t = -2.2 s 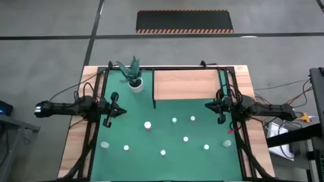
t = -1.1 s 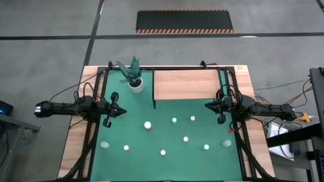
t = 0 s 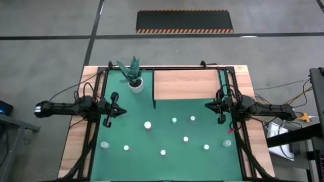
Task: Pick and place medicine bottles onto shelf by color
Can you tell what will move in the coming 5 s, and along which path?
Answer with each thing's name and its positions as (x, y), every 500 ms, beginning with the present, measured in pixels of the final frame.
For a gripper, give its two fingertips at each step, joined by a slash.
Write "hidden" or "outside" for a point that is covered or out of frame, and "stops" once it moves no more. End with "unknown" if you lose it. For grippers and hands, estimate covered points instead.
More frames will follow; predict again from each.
robot's left gripper: (127, 113)/(127, 113) (127, 113)/(127, 113) (127, 113)/(127, 113) (127, 113)/(127, 113) (126, 112)/(126, 112) (119, 107)/(119, 107) (118, 99)/(118, 99) stops
robot's right gripper: (203, 107)/(203, 106) (203, 107)/(203, 106) (203, 107)/(203, 106) (203, 107)/(203, 106) (205, 104)/(205, 104) (207, 101)/(207, 100) (207, 97)/(207, 96) (197, 97)/(197, 96) (186, 118)/(186, 118) (186, 124)/(186, 124) (176, 126)/(176, 120)

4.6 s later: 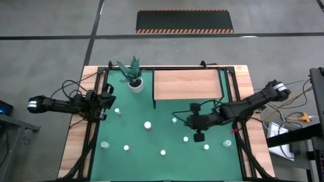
small green-label medicine bottle: (174, 121) hidden hidden hidden hidden (171, 128) hidden hidden hidden hidden hidden
robot's right gripper: (184, 125)/(184, 124) (175, 125)/(175, 118) (173, 125)/(174, 115) (173, 124)/(173, 118) (172, 126)/(172, 123) (168, 127)/(168, 123) (165, 94)/(165, 91) (165, 74)/(167, 72) (177, 77)/(179, 75) (177, 80)/(179, 77) (175, 78)/(179, 73)

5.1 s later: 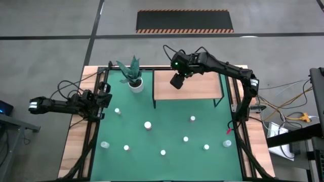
small green-label medicine bottle: hidden (178, 80) (176, 80) (175, 79) (172, 79) (167, 78) (161, 78) (159, 78) (160, 77) (160, 74) (161, 73)
robot's left gripper: (114, 97)/(114, 97) (114, 97)/(114, 97) (114, 97)/(114, 97) (114, 97)/(114, 97) (114, 97)/(114, 97) (114, 97)/(114, 97) (114, 97)/(114, 97) (114, 97)/(114, 97) (114, 97)/(114, 97) (115, 97)/(115, 97) (122, 99)/(122, 99)
robot's right gripper: (177, 77)/(180, 72) (185, 81)/(185, 80) (177, 82)/(177, 82) (173, 79)/(173, 79) (176, 76)/(176, 76) (170, 76)/(170, 76) (164, 78)/(164, 78) (159, 84)/(159, 84) (159, 78)/(159, 78) (162, 82)/(162, 82) (171, 102)/(171, 102)

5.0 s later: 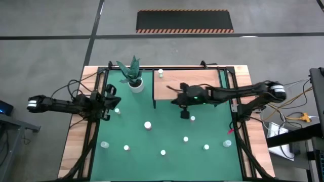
large pink-label medicine bottle: (148, 126) (148, 126) (148, 126) (148, 126) hidden hidden hidden hidden (170, 121) (173, 97) (174, 90)
robot's left gripper: (122, 99)/(122, 99) (123, 91)/(123, 91) (149, 97)/(149, 97) (160, 117)/(160, 117) (148, 131)/(148, 131) (148, 122)/(149, 129) (148, 122)/(150, 129) (148, 124)/(149, 129) (165, 123)/(166, 128) (171, 89)/(174, 94) (172, 86)/(174, 90)
robot's right gripper: (171, 102)/(171, 102) (184, 102)/(184, 102) (189, 101)/(189, 101) (194, 99)/(194, 99) (193, 100)/(193, 100) (193, 100)/(193, 100) (193, 100)/(193, 100) (193, 101)/(193, 101) (193, 101)/(193, 101) (198, 101)/(198, 101) (198, 101)/(198, 101)

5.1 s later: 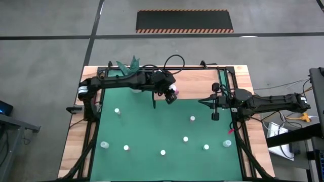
robot's left gripper: (171, 85)/(174, 90) (173, 80)/(176, 87) (175, 81)/(177, 85) (179, 82)/(180, 84) (176, 106)/(176, 108) (160, 124)/(160, 125) (121, 108)/(123, 110) (115, 108)/(121, 111) (115, 109)/(121, 111) (118, 111)/(121, 112) (131, 119)/(133, 121)
robot's right gripper: (198, 101)/(198, 101) (198, 101)/(198, 101) (198, 101)/(198, 101) (198, 101)/(198, 101) (198, 101)/(198, 101) (194, 105)/(194, 103) (194, 106)/(194, 101) (194, 106)/(194, 101) stops

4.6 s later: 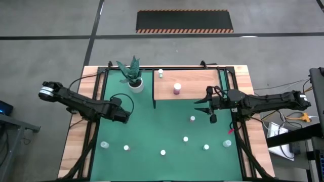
robot's left gripper: (118, 111)/(121, 112) (136, 122)/(138, 124) (156, 121)/(157, 124) (164, 93)/(165, 96) (162, 79)/(164, 82) (161, 81)/(162, 84) (162, 80)/(163, 84) (162, 76)/(164, 81) (164, 84)/(165, 87) (163, 81)/(163, 81) (163, 82)/(163, 82)

